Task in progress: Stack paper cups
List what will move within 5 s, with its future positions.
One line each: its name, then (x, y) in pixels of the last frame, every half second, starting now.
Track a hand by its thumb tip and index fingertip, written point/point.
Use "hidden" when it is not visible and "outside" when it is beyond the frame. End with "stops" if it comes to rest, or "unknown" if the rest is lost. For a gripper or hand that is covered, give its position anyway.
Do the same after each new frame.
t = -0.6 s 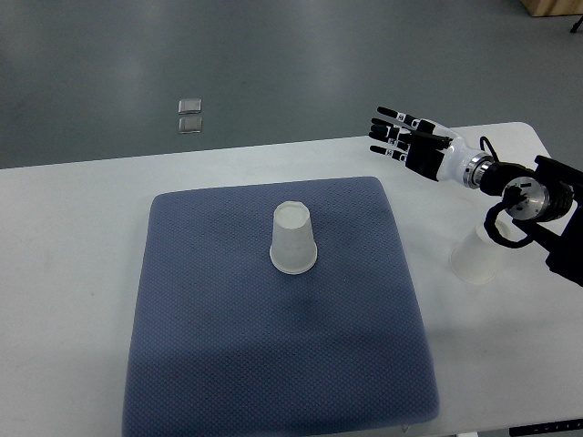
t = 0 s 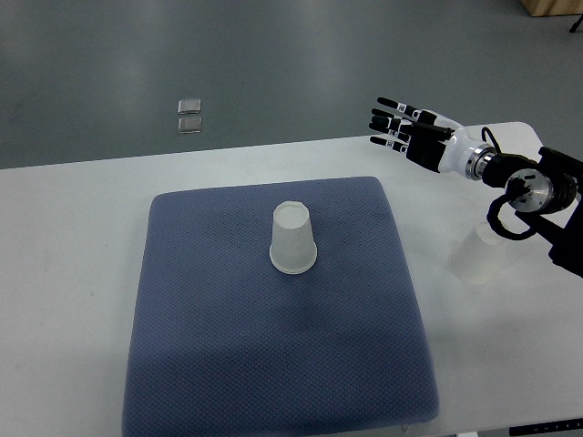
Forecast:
white paper cup: (479, 252) (479, 252) (479, 252) (479, 252) (479, 252) (478, 252) (469, 232) (431, 185) (324, 168) (289, 180) (291, 197)
five-fingered robot hand: (371, 124)/(378, 100) (399, 132)/(400, 99) (435, 151)/(426, 109) (501, 213)/(471, 164) (504, 254)/(467, 202) (489, 262)/(457, 221) (476, 238)/(452, 213) (440, 191)/(412, 168) (338, 172)/(303, 150) (301, 185)/(265, 165) (299, 201)/(261, 179)

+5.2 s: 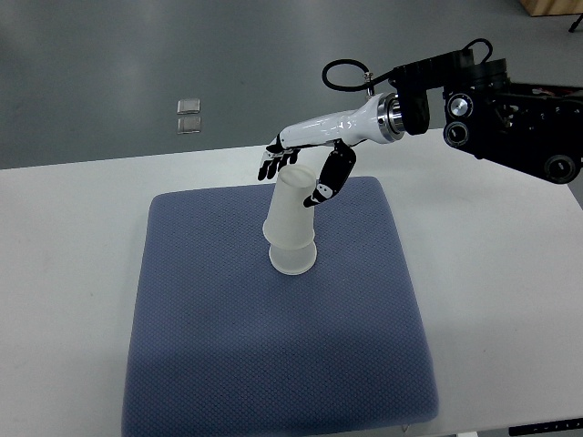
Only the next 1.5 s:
white paper cup: (291, 208) (292, 233) stops
five-fingered robot hand: (304, 204)/(260, 178) (303, 197)/(254, 167) (322, 178)/(297, 150) (341, 159)/(341, 133)

